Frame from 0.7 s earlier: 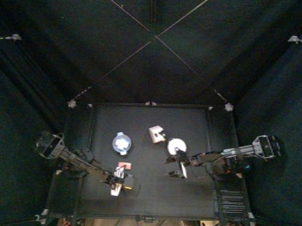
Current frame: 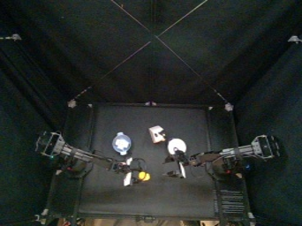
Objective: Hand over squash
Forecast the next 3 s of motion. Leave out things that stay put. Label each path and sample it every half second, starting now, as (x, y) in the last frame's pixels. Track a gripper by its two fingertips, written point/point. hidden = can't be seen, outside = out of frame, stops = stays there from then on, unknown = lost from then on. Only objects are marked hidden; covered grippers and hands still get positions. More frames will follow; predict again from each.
yellow toy squash: (144, 176) (152, 171) (154, 168) stops
left gripper: (147, 174)/(145, 181) (154, 168)/(151, 176) (155, 166)/(153, 173) stops
right gripper: (162, 164)/(163, 175) (158, 161)/(159, 172) (155, 162)/(156, 172) (155, 161)/(156, 172) (155, 163)/(155, 170) stops

